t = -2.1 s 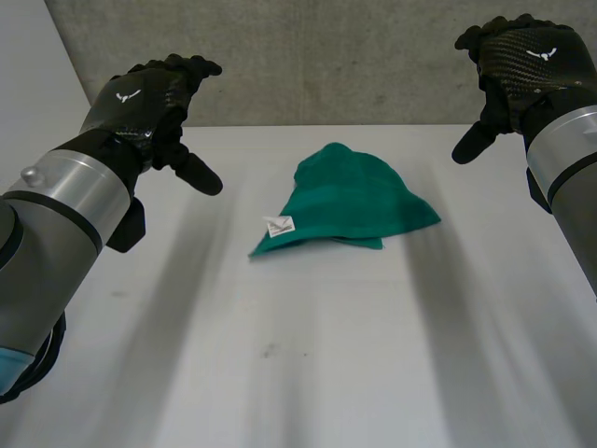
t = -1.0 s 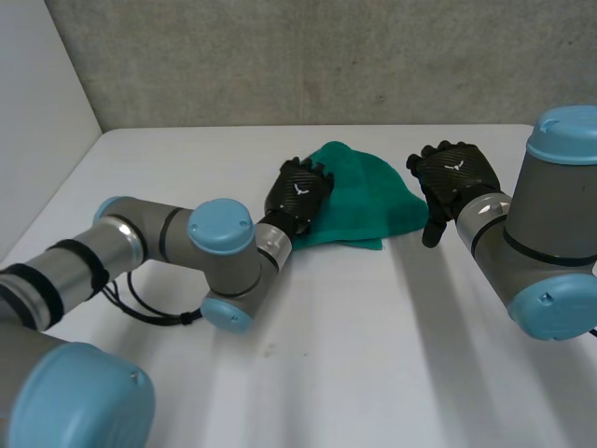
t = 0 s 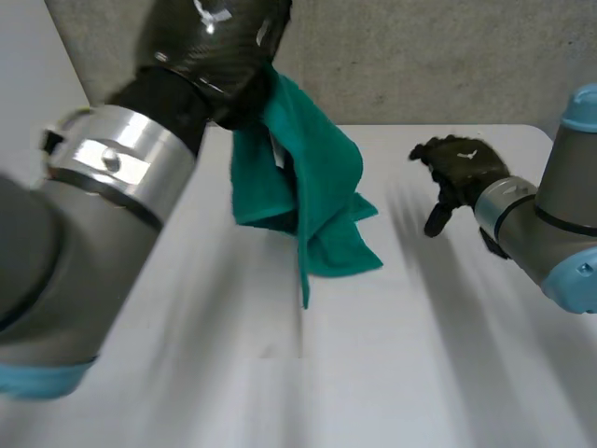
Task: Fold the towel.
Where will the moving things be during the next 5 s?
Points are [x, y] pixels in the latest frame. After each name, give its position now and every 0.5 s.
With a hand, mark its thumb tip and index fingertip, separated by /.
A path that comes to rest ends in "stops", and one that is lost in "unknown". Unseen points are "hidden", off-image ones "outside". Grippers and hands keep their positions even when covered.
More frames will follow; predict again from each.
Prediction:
green towel: [300, 183] [233, 198] [271, 161] [302, 217] [334, 273] [330, 272] stops
left black robot hand: [259, 105]/[273, 71] [173, 51]/[189, 23] [105, 54]/[112, 30] [158, 166]/[166, 139] [210, 278]/[220, 248] [232, 296]/[239, 259] [254, 314]/[258, 269] [242, 309]/[249, 268] [229, 304]/[239, 267] [240, 314]/[250, 273] [247, 312]/[255, 271]
right black robot hand: [430, 232]/[411, 156] [319, 259]/[304, 213] [469, 133]/[456, 105] [437, 199]/[421, 169] [406, 266]/[385, 233] [417, 268]/[398, 236] [428, 270]/[411, 238] [431, 268]/[414, 237] [435, 267]/[416, 235] [434, 272]/[414, 239] [434, 274]/[414, 241]

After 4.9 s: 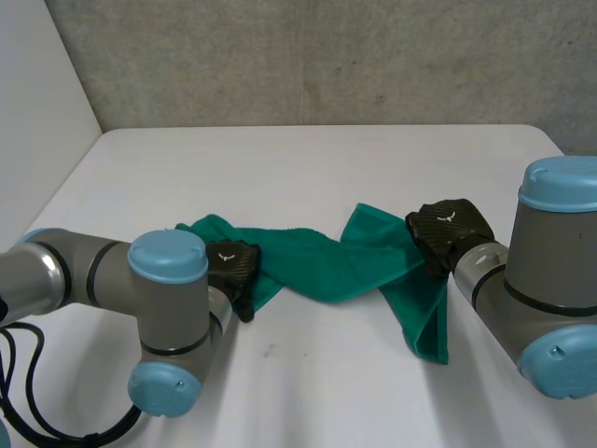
green towel: [326, 271] [328, 269] [341, 256] [348, 236] [335, 95] [337, 235] [351, 240] [350, 238] [349, 237] [344, 235] [343, 234]
left black robot hand: [247, 317]/[256, 273] [248, 289]/[255, 265] [198, 256]/[208, 230] [164, 285]/[174, 261] outside [157, 220]/[164, 199] [131, 211]/[139, 191] [130, 213]/[137, 192] [128, 215]/[136, 193] [129, 217]/[136, 196] [128, 219]/[136, 198]
right black robot hand: [434, 274]/[414, 241] [434, 274]/[414, 241] [465, 248]/[443, 217] [476, 304]/[446, 274] outside [447, 305]/[424, 262] [487, 316]/[473, 267] [486, 316]/[470, 269] [485, 316]/[468, 271] [483, 293]/[467, 267] [485, 301]/[469, 268]

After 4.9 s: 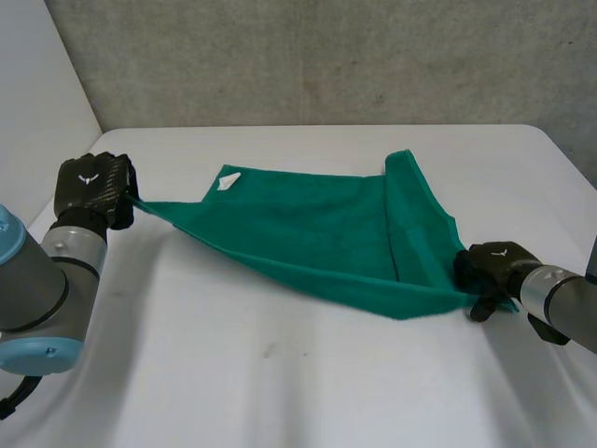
green towel: [346, 236] [328, 224] [350, 262] [357, 273] [353, 266] [349, 259] [371, 257] [344, 253] [323, 255] [336, 262] [316, 265]
left black robot hand: [129, 218]/[136, 197] [126, 222]/[133, 204] [127, 242]/[136, 227] [140, 249]/[150, 222] [162, 248]/[171, 197] [184, 247]/[192, 173] [192, 250]/[201, 166] [188, 249]/[197, 165] [213, 260]/[221, 178] [257, 280]/[267, 203] [269, 264]/[277, 185]
right black robot hand: [477, 315]/[460, 280] [519, 243]/[506, 221] [536, 269]/[515, 246] [541, 283]/[518, 253] [537, 288]/[519, 248] [533, 293]/[519, 243] outside [252, 266]/[228, 239] [320, 277]/[300, 248] [434, 296]/[420, 264] [371, 288]/[355, 236]

